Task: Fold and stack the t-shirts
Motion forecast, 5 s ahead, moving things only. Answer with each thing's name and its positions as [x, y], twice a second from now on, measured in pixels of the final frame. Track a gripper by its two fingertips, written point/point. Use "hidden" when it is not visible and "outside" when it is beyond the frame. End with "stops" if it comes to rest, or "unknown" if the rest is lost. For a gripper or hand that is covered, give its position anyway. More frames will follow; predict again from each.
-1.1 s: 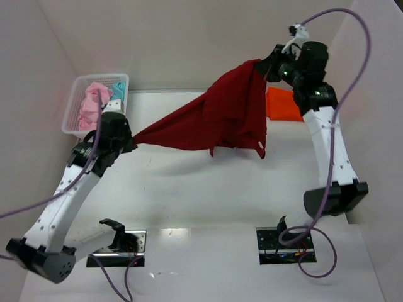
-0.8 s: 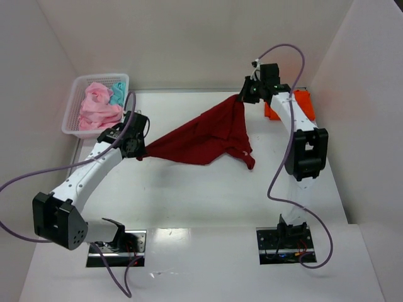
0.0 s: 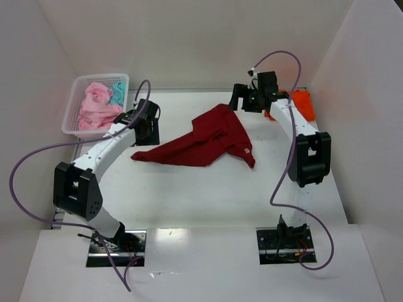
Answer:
dark red t-shirt: [206, 142] [206, 142] [206, 142] [206, 142] [206, 142] [206, 141] [208, 139] [210, 139] [211, 143] [212, 148] [210, 148]
left gripper: [156, 118]/[138, 120] [155, 115]/[137, 117] [150, 113]/[133, 115] [146, 112]/[129, 115] [144, 111]/[127, 115] [144, 111]/[127, 114] [157, 112]/[140, 113] [179, 115]/[161, 112] [185, 109]/[167, 106] [193, 108]/[175, 105] [205, 113]/[189, 107]
right gripper: [231, 108]/[245, 109] [206, 127]/[220, 124] [200, 143]/[213, 137] [199, 144]/[212, 138] [200, 141]/[210, 137] [203, 128]/[206, 128] [222, 100]/[225, 101] [255, 97]/[257, 100] [273, 126]/[274, 129] [271, 148]/[272, 151] [265, 151]/[267, 154]

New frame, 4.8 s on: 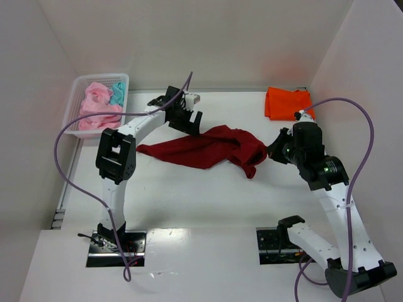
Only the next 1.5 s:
dark red t-shirt: [210, 148] [210, 148] [204, 155] [201, 160]
left gripper: [200, 112]/[183, 107] [212, 114]/[197, 108] [205, 139]/[201, 138] [196, 141]/[193, 140]

